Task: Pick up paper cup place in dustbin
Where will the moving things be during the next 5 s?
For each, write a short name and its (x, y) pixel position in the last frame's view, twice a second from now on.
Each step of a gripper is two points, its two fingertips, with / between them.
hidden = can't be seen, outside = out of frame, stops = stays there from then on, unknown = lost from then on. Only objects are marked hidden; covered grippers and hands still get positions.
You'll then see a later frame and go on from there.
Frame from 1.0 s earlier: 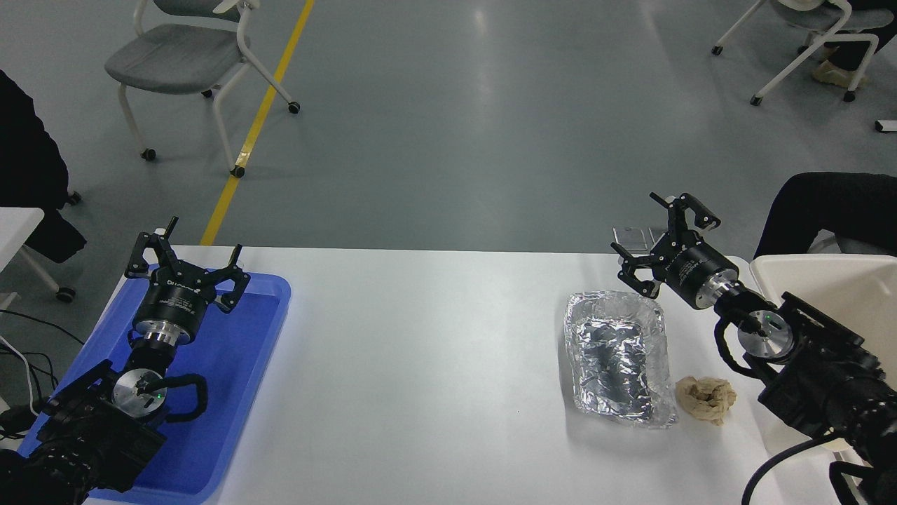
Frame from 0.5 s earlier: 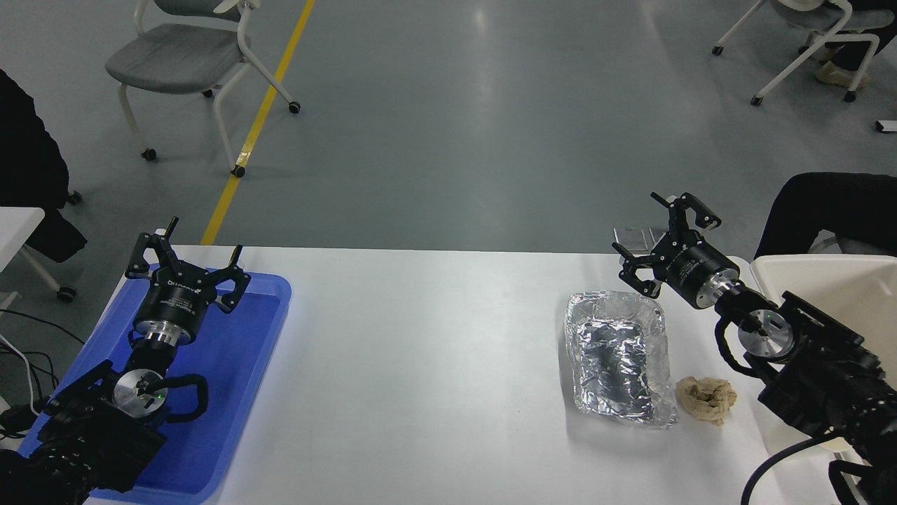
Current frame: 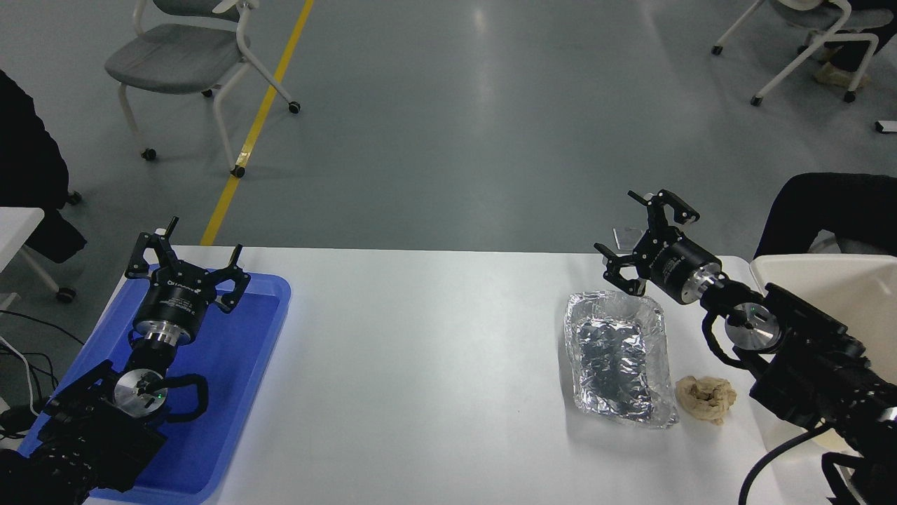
robot's right gripper: (628, 198)/(597, 246) (602, 175)/(599, 230) (582, 215)/(623, 246) (624, 288)/(687, 289) (658, 302)/(739, 301) (670, 295)/(757, 298) (768, 324)/(856, 321) (849, 367)/outside (844, 410)/outside (819, 426)/(868, 426) (834, 438)/(834, 438)

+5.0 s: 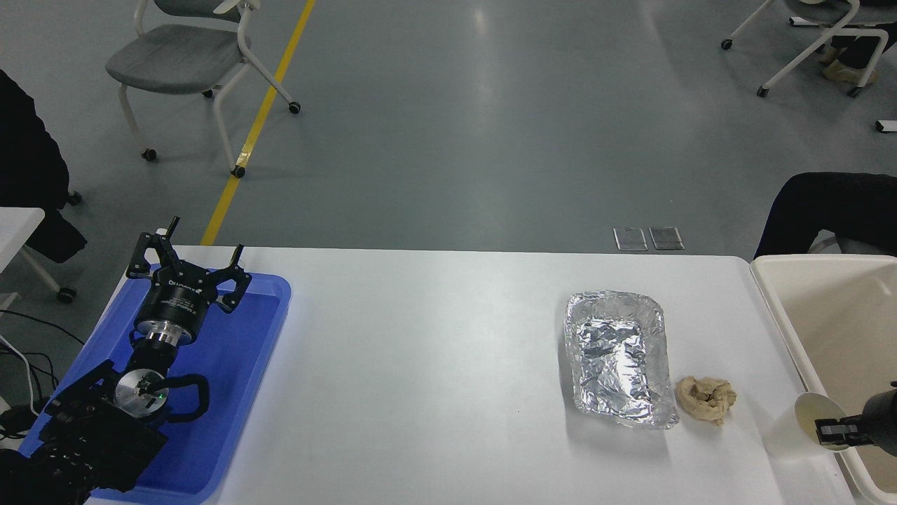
white paper cup: (807, 428) (809, 427) (816, 410) (829, 331) (854, 298) hidden hidden (880, 351) (838, 396) hidden hidden
robot's right gripper: (835, 437)/(835, 437) (831, 435)/(831, 435) (838, 413)/(838, 413) (847, 336)/(847, 336) (876, 300)/(876, 300) outside outside outside (862, 359)/outside (831, 345)/outside (784, 304)/(850, 306)

